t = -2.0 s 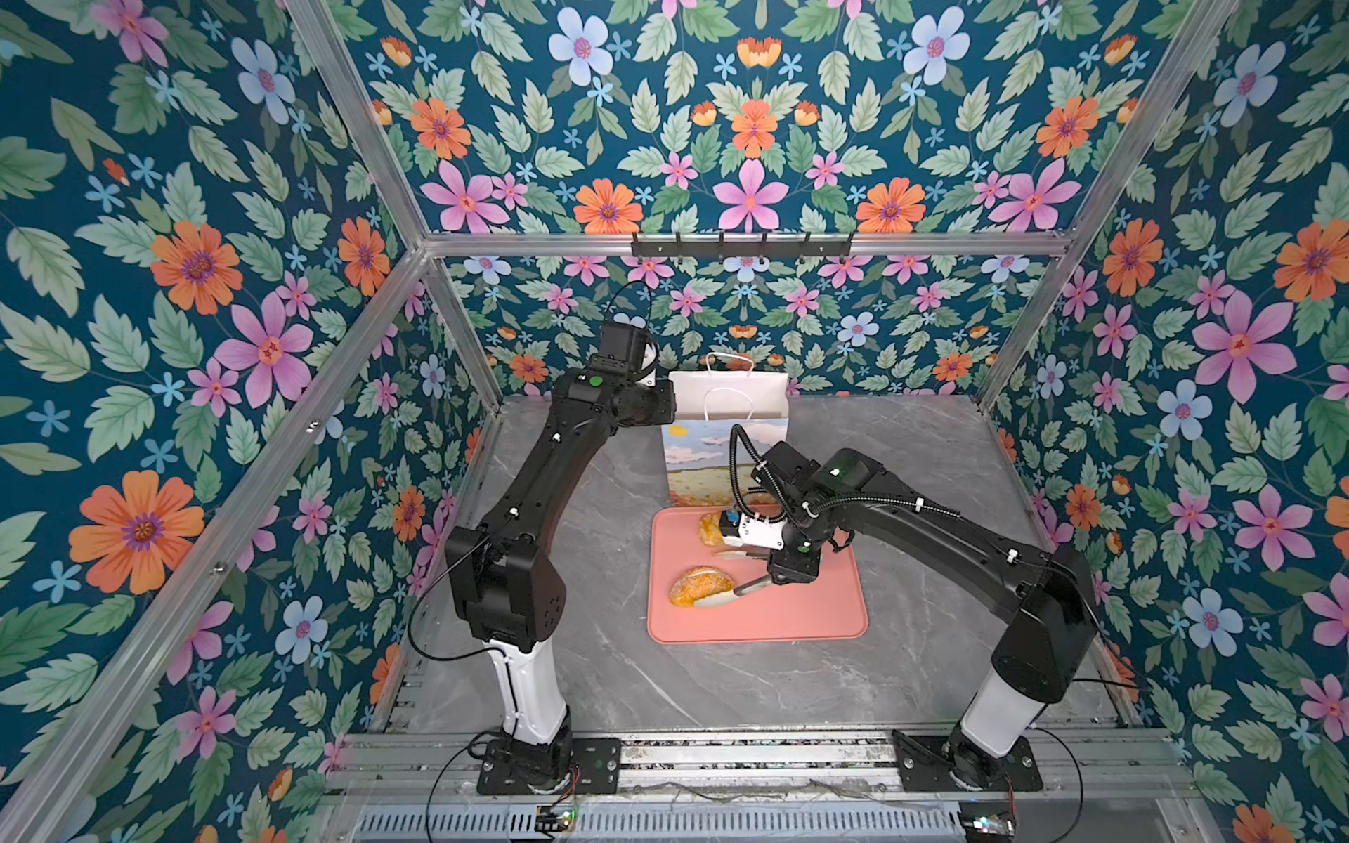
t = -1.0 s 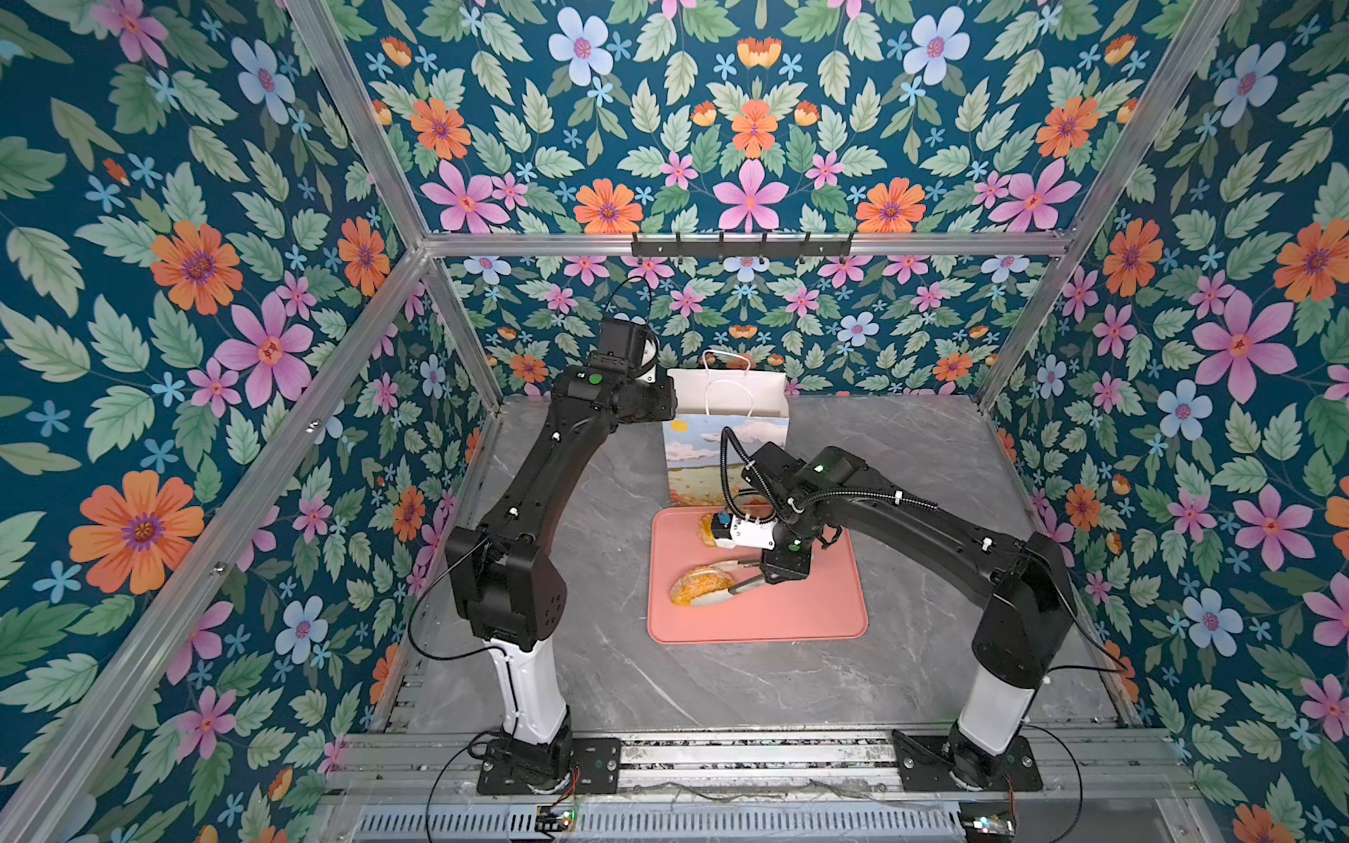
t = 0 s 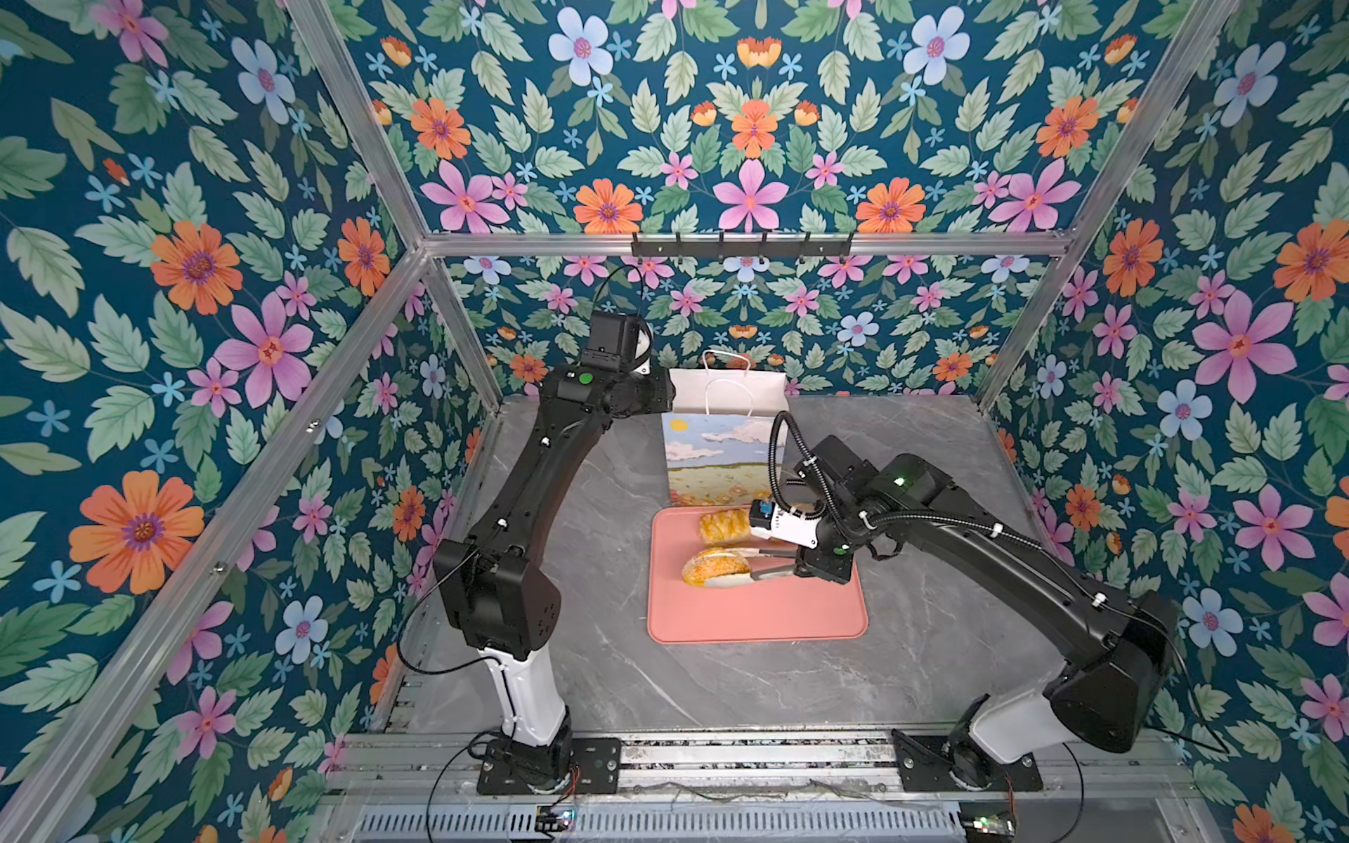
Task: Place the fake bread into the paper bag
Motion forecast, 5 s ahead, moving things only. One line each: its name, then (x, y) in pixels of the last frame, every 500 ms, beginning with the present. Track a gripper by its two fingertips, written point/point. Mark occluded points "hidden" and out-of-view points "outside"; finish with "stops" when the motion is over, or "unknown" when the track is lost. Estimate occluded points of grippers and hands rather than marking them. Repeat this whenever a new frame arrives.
round bread bun: (715, 567) (765, 493) (808, 434) (811, 402) (794, 387) (771, 389) (752, 392) (745, 394) (739, 397) (736, 403) (729, 417)
robot's right gripper: (799, 573)/(802, 555) (851, 524)/(860, 508) (892, 484)/(904, 470) (904, 445)/(916, 430) (886, 422)/(897, 407) (860, 419)/(869, 404) (842, 414)/(850, 399) (835, 414)/(842, 399) (828, 415)/(835, 400) (822, 419)/(830, 404) (816, 421)/(825, 402)

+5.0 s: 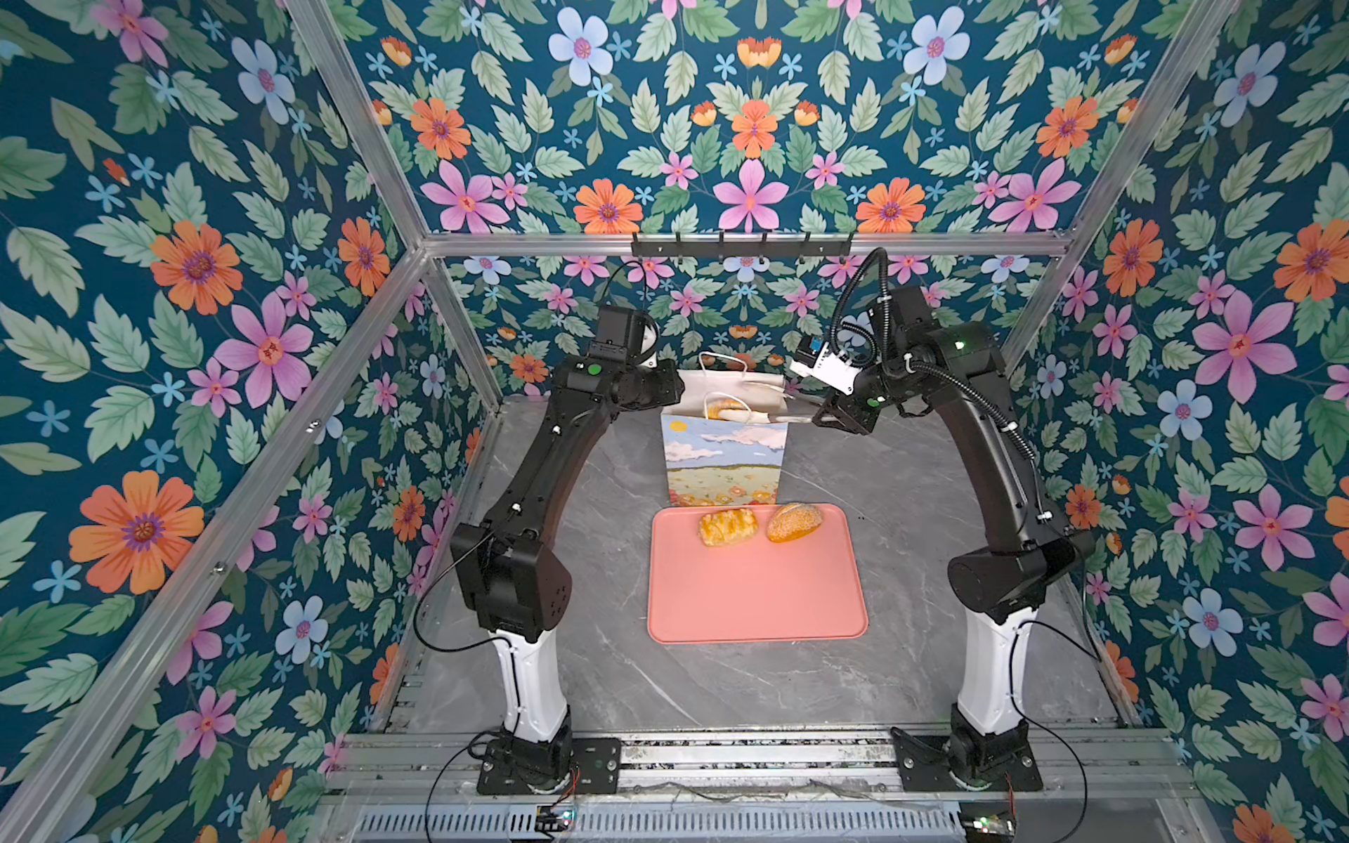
ridged yellow bread: (727, 527) (727, 527) (727, 527) (727, 527) (727, 527) (727, 527) (727, 527) (727, 527) (727, 527) (711, 537) (702, 544)
robot's right gripper: (816, 421)/(825, 402) (821, 415)/(831, 393) (848, 434)/(859, 411) (865, 484)/(877, 460) (831, 556)/(840, 534) (821, 571)/(831, 551) (822, 549)/(830, 526) (811, 537)/(819, 514) (809, 547)/(815, 525) (802, 558)/(808, 537) (796, 563)/(802, 542)

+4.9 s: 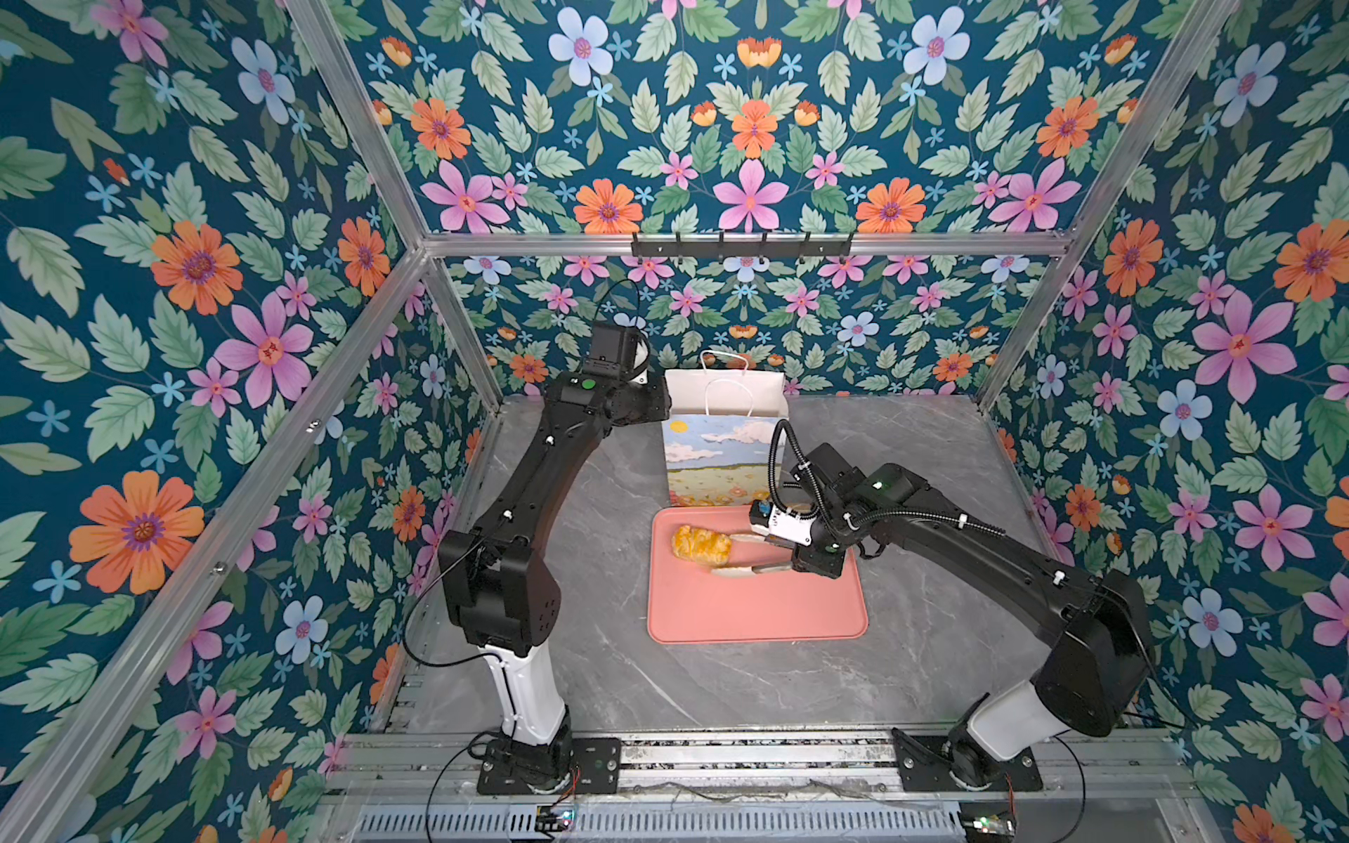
ridged yellow bread: (702, 544) (702, 544) (702, 544) (701, 542) (698, 541) (699, 532) (742, 518) (812, 462) (818, 390) (795, 373) (772, 380)
robot's right gripper: (797, 568)/(802, 546) (786, 554)/(792, 532) (770, 553)/(776, 531) (764, 554)/(770, 533) (764, 550)/(769, 533) (776, 546)/(780, 530) (825, 544)/(831, 527) (891, 509)/(903, 494) (901, 430)/(913, 415) (879, 408)/(888, 392) (859, 411)/(867, 394)

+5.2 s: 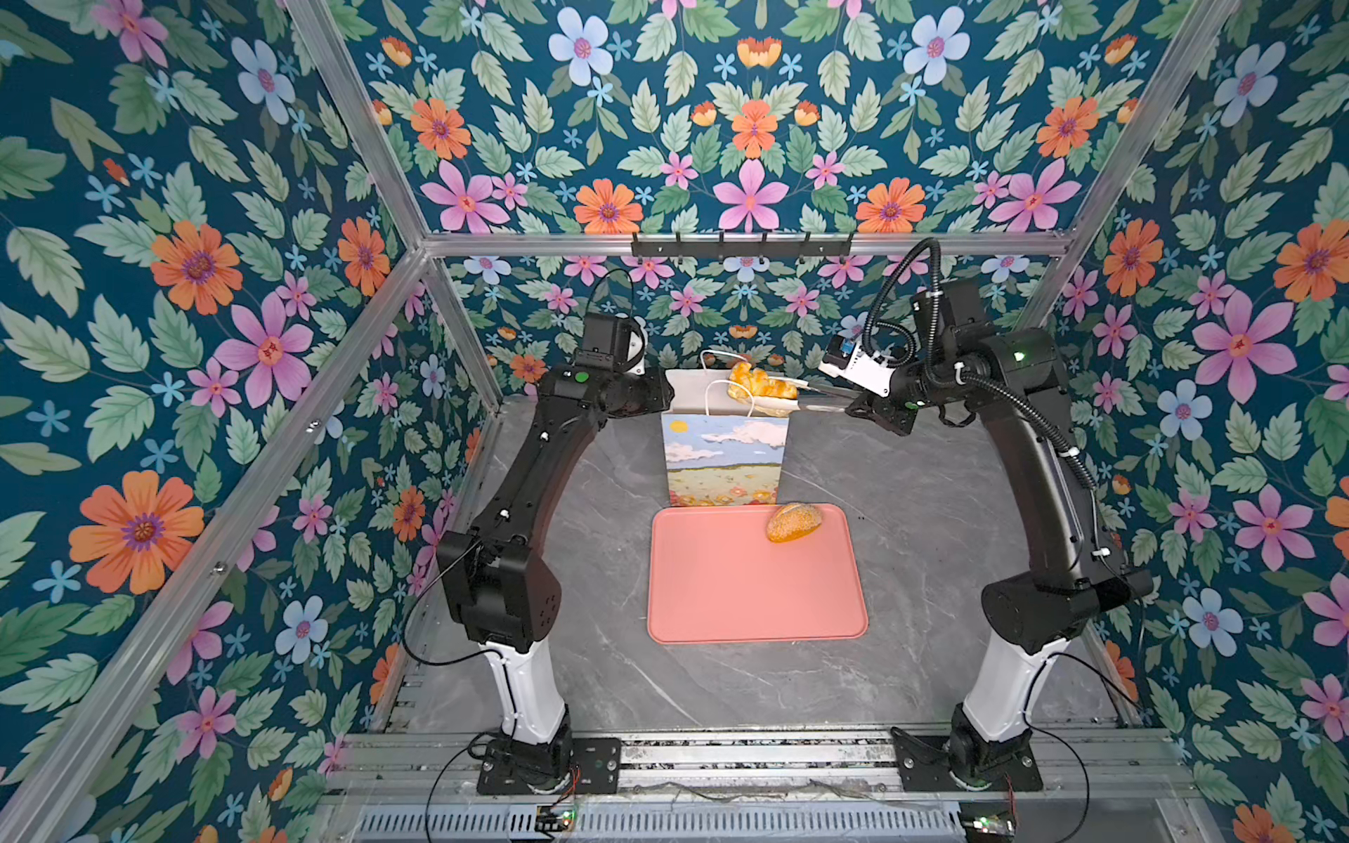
ridged yellow bread: (763, 384) (749, 382) (743, 387) (737, 396) hidden hidden hidden hidden hidden hidden hidden
robot's left gripper: (653, 396)/(671, 393) (654, 401)/(672, 397) (655, 397)/(674, 393) (656, 394)/(674, 391) (656, 395)/(674, 392) (656, 399)/(674, 395) (655, 397)/(673, 393) (654, 406)/(672, 402) (657, 419)/(675, 415) (656, 436)/(674, 432) (661, 401)/(679, 397)
robot's right gripper: (850, 410)/(856, 394) (834, 406)/(840, 389) (827, 409)/(833, 392) (820, 414)/(825, 397) (817, 415)/(823, 395) (816, 413)/(823, 391) (833, 412)/(841, 389) (869, 478)/(879, 456) (887, 547)/(899, 531) (870, 548)/(882, 535) (873, 534)/(885, 521)

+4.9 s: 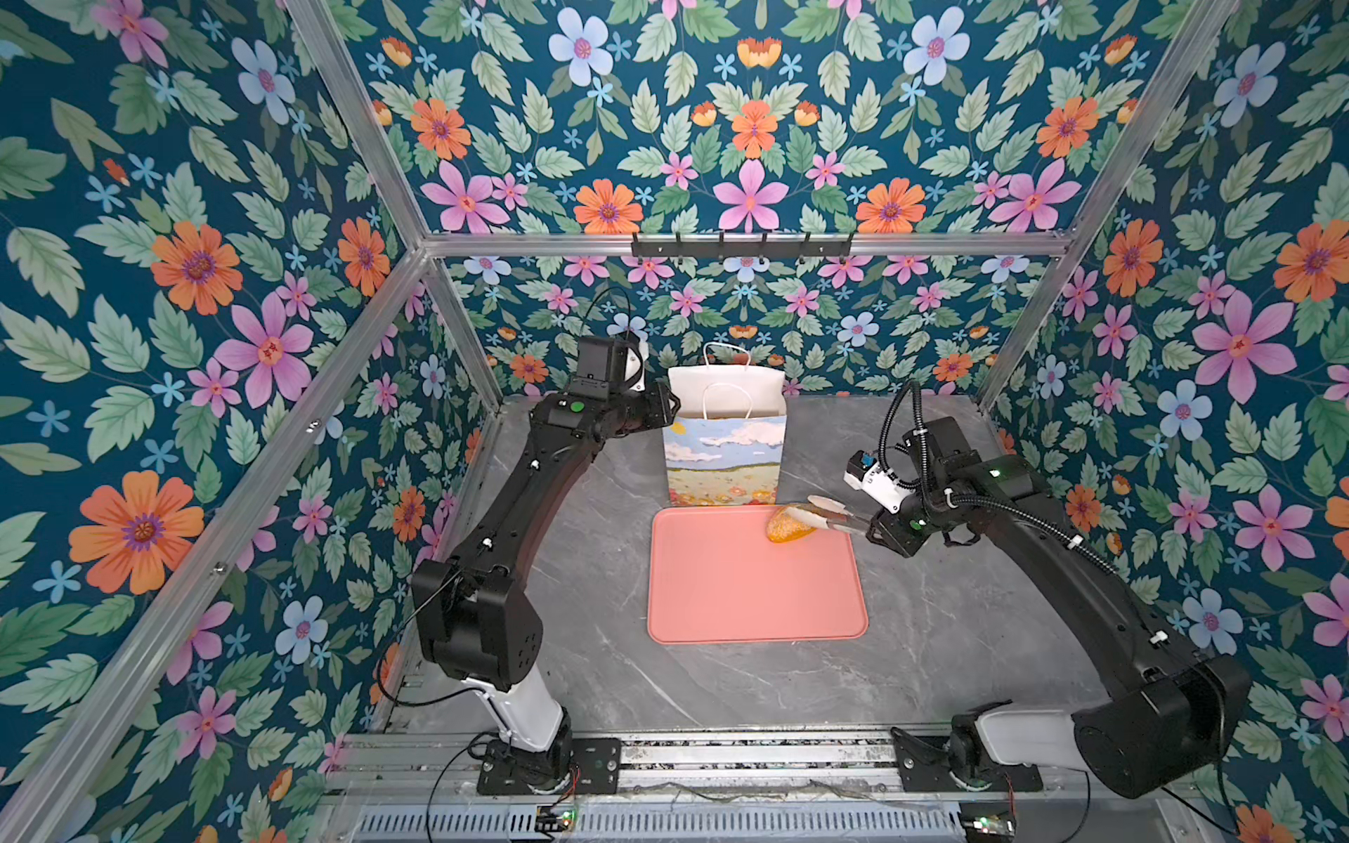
oval bread roll: (793, 523) (793, 523) (791, 525) (788, 531) (761, 558) (752, 563) (752, 563) (751, 559) stops
robot's left gripper: (661, 407)/(678, 403) (639, 391)/(660, 388) (621, 411)/(643, 408) (624, 418)/(646, 415) stops
robot's right gripper: (870, 538)/(882, 524) (871, 519)/(884, 507) (864, 523)/(876, 513) (865, 541)/(876, 532) (835, 560)/(846, 549) (835, 553)/(847, 541) (818, 605)/(826, 590) (789, 591)/(798, 577) (768, 561)/(777, 547) (801, 573)/(813, 554) (831, 566)/(846, 546)

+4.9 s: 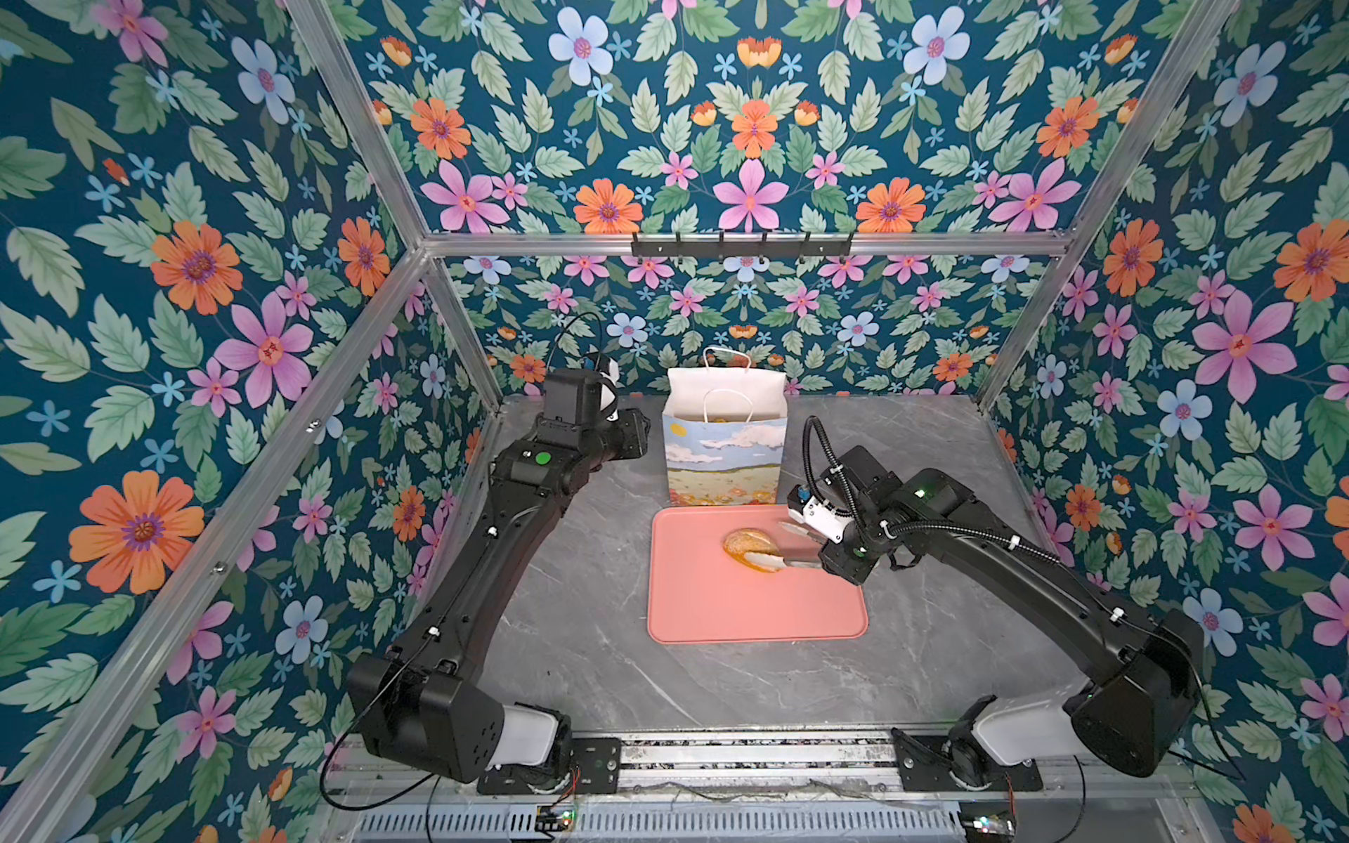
oval bread roll: (750, 548) (750, 548) (750, 548) (758, 543) (794, 520) (827, 475) (832, 406) (792, 366) (774, 371) (751, 378) (740, 381)
robot's left gripper: (625, 425)/(648, 423) (627, 427)/(649, 425) (627, 428)/(649, 426) (627, 429)/(650, 427) (627, 429)/(650, 427) (629, 413)/(652, 410) (637, 392)/(659, 389) (642, 385)/(665, 382) (647, 385)/(668, 381) stops
robot's right gripper: (827, 568)/(841, 549) (823, 571)/(836, 551) (813, 568)/(826, 549) (810, 567)/(820, 553) (839, 566)/(849, 552) (907, 515)/(922, 503) (905, 450)/(919, 436) (875, 398)/(887, 384) (863, 410)/(873, 396) (839, 409)/(847, 394) (827, 407)/(835, 392)

